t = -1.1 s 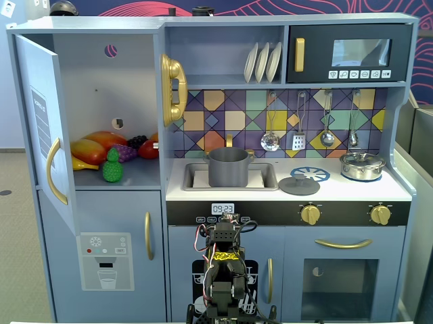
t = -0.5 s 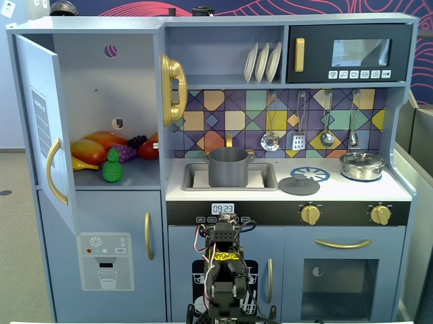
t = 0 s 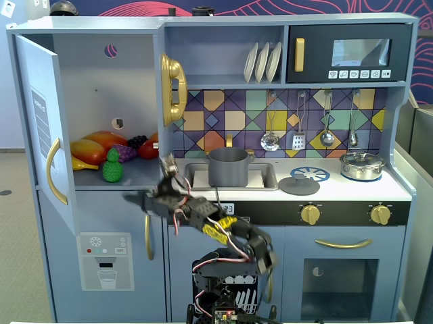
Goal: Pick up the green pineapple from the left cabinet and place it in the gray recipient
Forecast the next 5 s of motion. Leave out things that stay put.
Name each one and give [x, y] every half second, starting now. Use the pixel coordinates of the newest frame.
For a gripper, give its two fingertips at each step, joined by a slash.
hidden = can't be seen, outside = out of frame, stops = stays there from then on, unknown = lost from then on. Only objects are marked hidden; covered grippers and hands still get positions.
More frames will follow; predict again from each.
green toy pineapple: [112, 166] [112, 166] [112, 166] [112, 166] [111, 163] [133, 149] [169, 129] [200, 114] hidden hidden [227, 168]
black robot gripper: [123, 197]/[127, 195] [108, 176]/[124, 170] [101, 173]/[124, 166] [100, 172]/[123, 166] [99, 169]/[120, 164] [121, 155]/[141, 151] [157, 134]/[178, 131] [196, 120]/[217, 119] [214, 130]/[235, 130] [215, 138]/[238, 138] [220, 179]/[228, 179]

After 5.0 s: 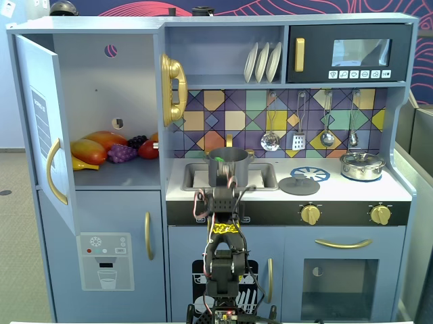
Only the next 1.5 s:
black robot gripper: [220, 179]/[228, 179] [219, 226]/[224, 226] [221, 226]/[226, 226] [223, 227]/[228, 227]

